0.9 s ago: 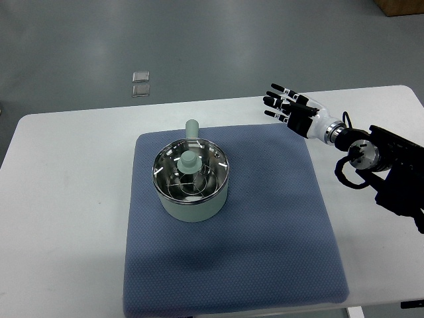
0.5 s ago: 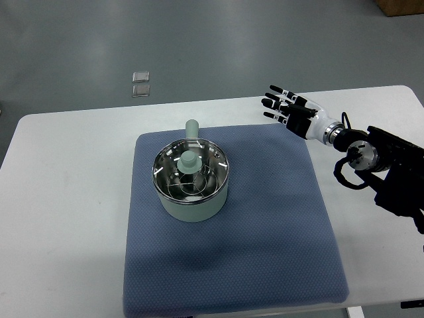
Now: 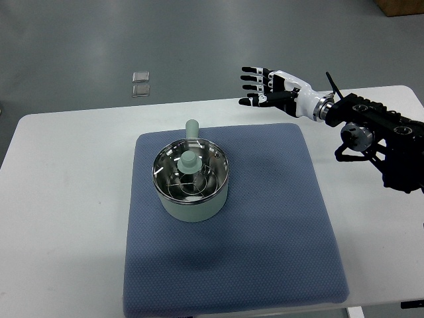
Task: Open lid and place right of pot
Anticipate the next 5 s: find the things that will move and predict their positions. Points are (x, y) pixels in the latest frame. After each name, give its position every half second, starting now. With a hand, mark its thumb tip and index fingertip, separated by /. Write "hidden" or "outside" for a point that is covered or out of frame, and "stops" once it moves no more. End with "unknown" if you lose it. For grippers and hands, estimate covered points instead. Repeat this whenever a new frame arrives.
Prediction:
glass lid with green knob: (191, 170) (191, 170) (191, 170) (191, 170) (191, 170) (191, 170) (191, 170) (190, 172) (189, 171) (186, 158) (219, 134)
white and black robot hand: (240, 102)/(242, 69) (230, 134)/(209, 91) (225, 147)/(186, 115) (220, 157)/(169, 135) (216, 163)/(163, 147) (211, 165)/(166, 155) (204, 163)/(174, 160) (197, 162)/(177, 164) (195, 161)/(176, 164) (192, 147)/(173, 148) (227, 123)/(208, 121)

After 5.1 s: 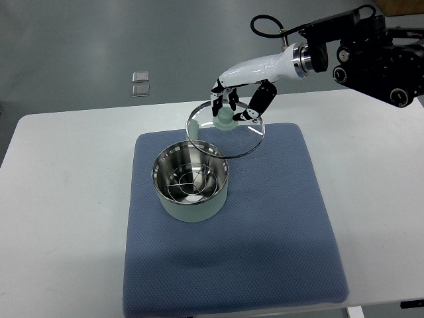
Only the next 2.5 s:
glass lid with green knob: (225, 129) (238, 145) (250, 160) (260, 173) stops
white and black robot hand: (234, 118)/(215, 115) (249, 136)/(223, 123) (264, 154)/(232, 131) (275, 161)/(241, 130) (269, 121)/(253, 96) (264, 80)/(265, 62)

